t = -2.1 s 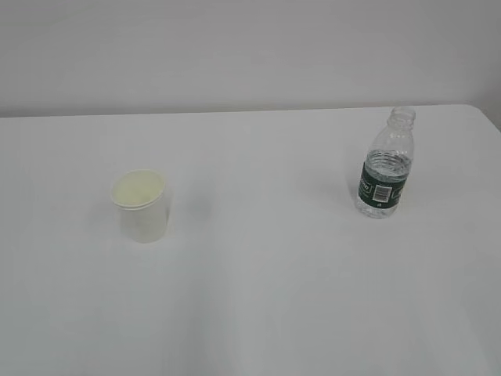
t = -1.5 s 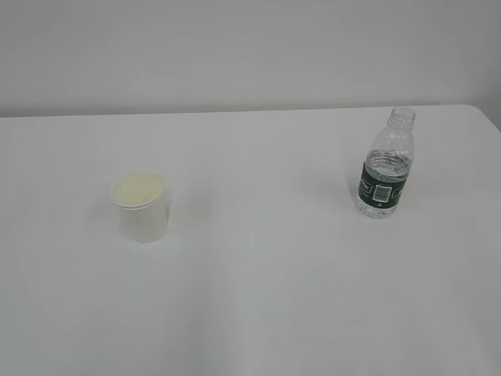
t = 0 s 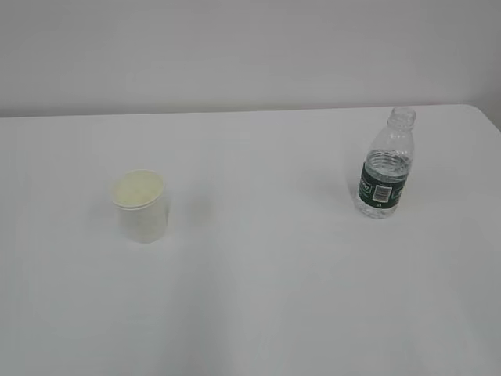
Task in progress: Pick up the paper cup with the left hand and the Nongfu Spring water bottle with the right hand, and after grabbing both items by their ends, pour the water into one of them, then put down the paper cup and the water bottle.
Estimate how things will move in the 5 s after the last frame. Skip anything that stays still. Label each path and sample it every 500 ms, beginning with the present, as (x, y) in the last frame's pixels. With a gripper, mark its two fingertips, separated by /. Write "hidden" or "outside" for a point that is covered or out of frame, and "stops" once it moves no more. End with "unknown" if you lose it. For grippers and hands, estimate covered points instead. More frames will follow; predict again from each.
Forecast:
robot's left gripper: outside outside outside outside outside outside outside outside outside/(9, 112) (2, 137)/(34, 142) (29, 221)/(58, 229)
robot's right gripper: outside outside outside outside outside outside outside outside (492, 141)/outside (479, 179)/outside (478, 198)/outside

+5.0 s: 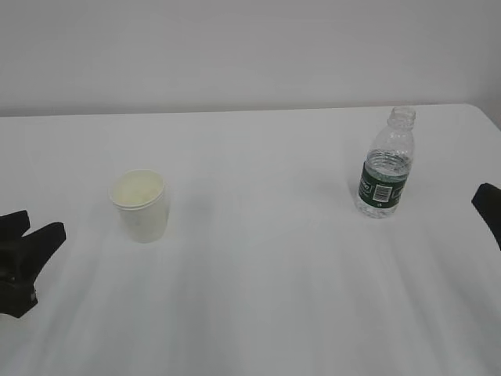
robot's left gripper: (28, 220)/(57, 228) (41, 243)/(69, 251) (50, 244)/(77, 253) (57, 257)/(83, 266) (70, 257)/(99, 268) (76, 257)/(105, 268) (77, 256)/(105, 267) (81, 268)/(109, 279) (93, 248)/(121, 258) stops
robot's right gripper: (481, 195)/outside (447, 225)/(483, 220) (440, 241)/(478, 236) (419, 230)/(466, 223) (398, 214)/(441, 206) (384, 207)/(423, 199) (375, 198)/(412, 190) (366, 183)/(402, 177) (364, 180)/(399, 174) (360, 178)/(394, 173) (359, 174)/(392, 170)

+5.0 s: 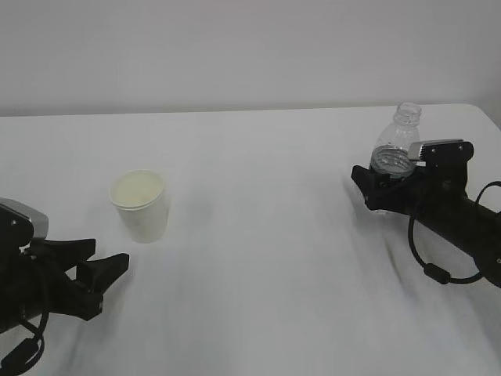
clear water bottle with green label: (393, 161) (395, 157) (390, 157) (385, 155) (391, 155) (403, 156) (426, 163) (434, 168) stops
robot's left gripper: (95, 248)/(122, 259) (96, 249)/(123, 260) (97, 249)/(123, 261) (97, 249)/(123, 261) (97, 249)/(123, 261) (97, 249)/(124, 261) (96, 238)/(133, 254) (103, 226)/(142, 240) (108, 227)/(146, 240) (118, 209)/(155, 221) (124, 201)/(161, 212)
robot's right gripper: (359, 174)/(392, 170) (363, 174)/(388, 170) (363, 175)/(386, 170) (359, 174)/(381, 167) (361, 169)/(383, 160) (371, 178)/(395, 167) (390, 188)/(417, 177) (393, 192)/(420, 180) stops

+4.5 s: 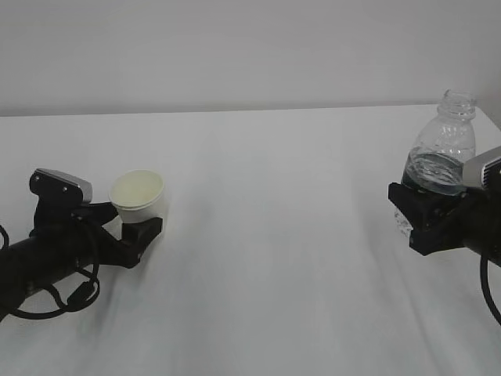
white paper cup: (141, 206) (140, 204) (140, 201) (139, 200) (145, 201) (153, 201) (172, 204) (230, 228) (261, 243) (293, 258) (302, 253)
clear water bottle with green label: (435, 168) (436, 168) (436, 168) (436, 168) (436, 168) (436, 168) (437, 170) (440, 173) (453, 170) (466, 166) (466, 170)
robot's left gripper: (118, 210)/(155, 222) (124, 201)/(161, 213) (128, 195)/(164, 207) (131, 196)/(164, 206) (144, 200)/(170, 211) (152, 195)/(175, 207) (174, 198)/(193, 214) (244, 218)/(259, 241) (286, 231)/(298, 259) (305, 250)/(314, 280) (316, 245)/(324, 274)
robot's right gripper: (394, 191)/(421, 179) (394, 191)/(422, 179) (395, 190)/(422, 179) (395, 190)/(422, 179) (395, 190)/(422, 179) (395, 190)/(422, 179) (395, 192)/(423, 181) (398, 194)/(426, 181) (410, 184)/(439, 170) (421, 190)/(452, 178) (428, 203)/(458, 191)

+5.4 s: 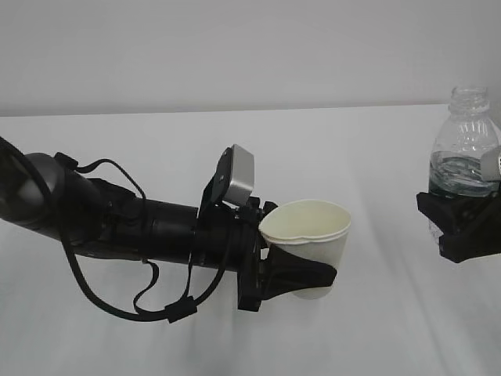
white paper cup: (306, 247) (338, 259) (351, 257) (350, 253) (350, 255) stops
clear water bottle with green label: (465, 174) (462, 173) (460, 174) (456, 178) (452, 182) (447, 186) (443, 188) (440, 188) (439, 183) (438, 180) (436, 175)
robot's left gripper: (320, 237)/(328, 266) (352, 248)/(359, 279) (362, 247)/(372, 279) (355, 242)/(367, 271) (355, 249)/(365, 280) stops
robot's right gripper: (422, 201)/(451, 186) (422, 197)/(450, 173) (424, 197)/(449, 170) (425, 198)/(446, 166) (427, 199)/(445, 165) (428, 198)/(442, 162) (424, 199)/(435, 163) (426, 192)/(435, 156) (428, 186)/(437, 151) (429, 182)/(436, 147) (428, 174)/(435, 138)

